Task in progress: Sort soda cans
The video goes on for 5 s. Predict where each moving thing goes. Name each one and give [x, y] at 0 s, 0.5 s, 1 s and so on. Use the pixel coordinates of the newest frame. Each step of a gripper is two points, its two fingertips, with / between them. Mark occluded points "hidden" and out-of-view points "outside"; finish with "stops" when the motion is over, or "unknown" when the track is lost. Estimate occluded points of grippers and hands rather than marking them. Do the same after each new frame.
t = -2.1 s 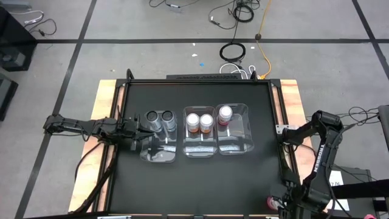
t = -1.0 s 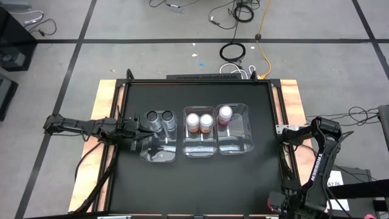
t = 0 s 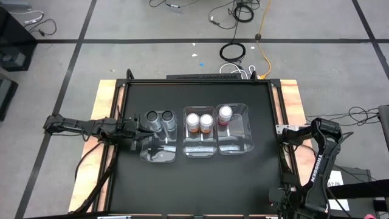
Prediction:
pink bottle with white cap: hidden hidden hidden hidden [248, 162] [243, 143] [237, 125] [235, 120] stops
robot's right gripper: [279, 207]/[281, 188] [280, 205]/[281, 190] [279, 203]/[280, 190] [271, 192]/[272, 179] [253, 166]/[256, 153] [238, 135]/[243, 123] [233, 127]/[237, 116] [234, 118]/[239, 109] stops

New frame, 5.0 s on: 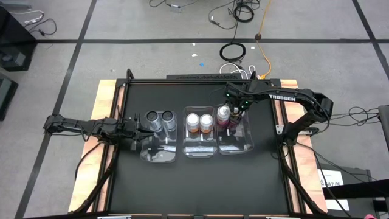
robot's right gripper: [234, 117]/[240, 106] [232, 115]/[238, 104] [235, 118]/[241, 106] [245, 123]/[253, 112] [238, 137]/[240, 124] [232, 138]/[232, 125] [234, 138]/[234, 125] [239, 138]/[239, 125] [245, 135]/[243, 121] stops

